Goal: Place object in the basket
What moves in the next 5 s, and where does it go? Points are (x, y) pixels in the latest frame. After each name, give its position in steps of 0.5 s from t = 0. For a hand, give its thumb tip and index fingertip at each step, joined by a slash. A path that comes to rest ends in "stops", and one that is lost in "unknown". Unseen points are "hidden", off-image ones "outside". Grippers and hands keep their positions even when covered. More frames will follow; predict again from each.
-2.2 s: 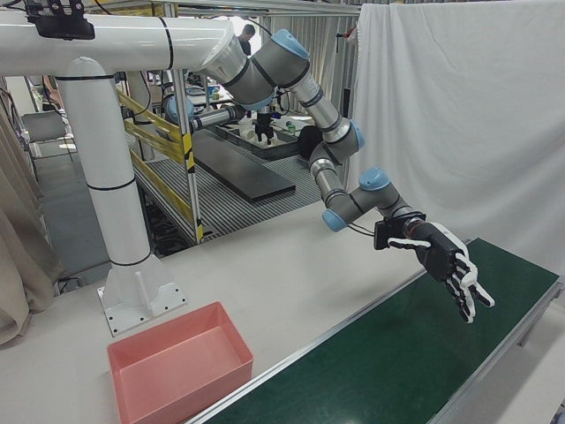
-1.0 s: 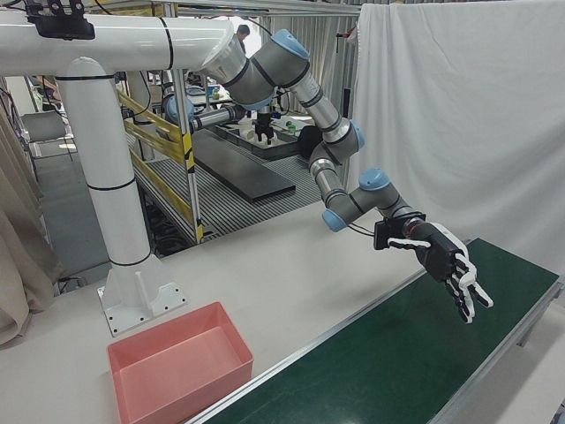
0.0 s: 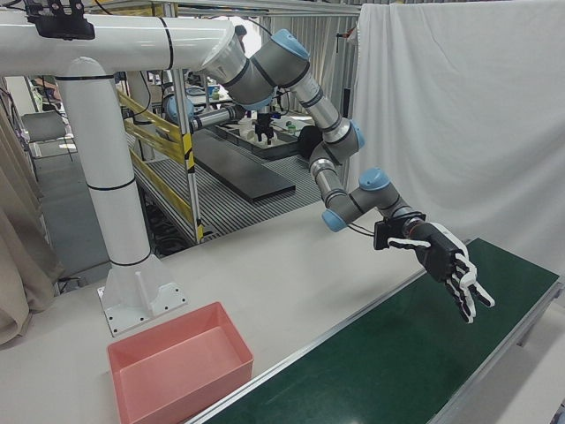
clear plastic bottle with red cap: hidden hidden hidden hidden (199, 422) (223, 420) (247, 418) (268, 411) (287, 403) (305, 394) (321, 385)
five-fingered robot hand: (389, 241)/(463, 284) (389, 241)/(462, 284) (389, 241)/(461, 284) (389, 241)/(462, 283) (389, 240)/(463, 283) (381, 243)/(456, 287) (372, 245)/(449, 291) (359, 267)/(435, 319) (345, 294)/(419, 355) (331, 317)/(402, 384) (317, 324)/(381, 392)

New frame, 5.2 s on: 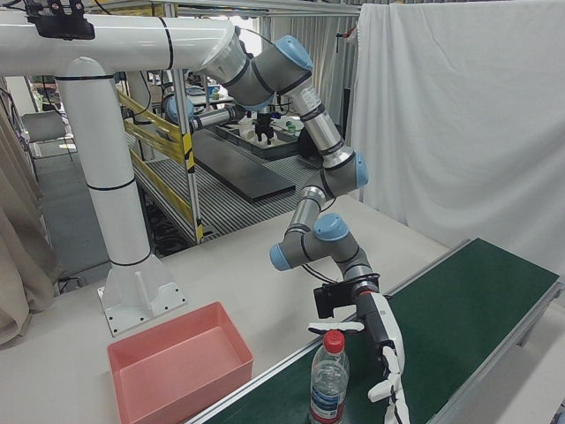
clear plastic bottle with red cap: (329, 380) (338, 375) (347, 369) (309, 335) (271, 301) (245, 277) (230, 263) (216, 249) (217, 275) (224, 314) (231, 353)
five-fingered robot hand: (310, 327)/(371, 397) (305, 334)/(360, 389) (300, 342)/(350, 382) (268, 319)/(305, 344) (236, 296)/(261, 307) (213, 273)/(231, 280) (199, 251)/(215, 264) (185, 228)/(199, 249) (186, 214)/(193, 250) (193, 203)/(191, 256) (200, 193)/(188, 262)

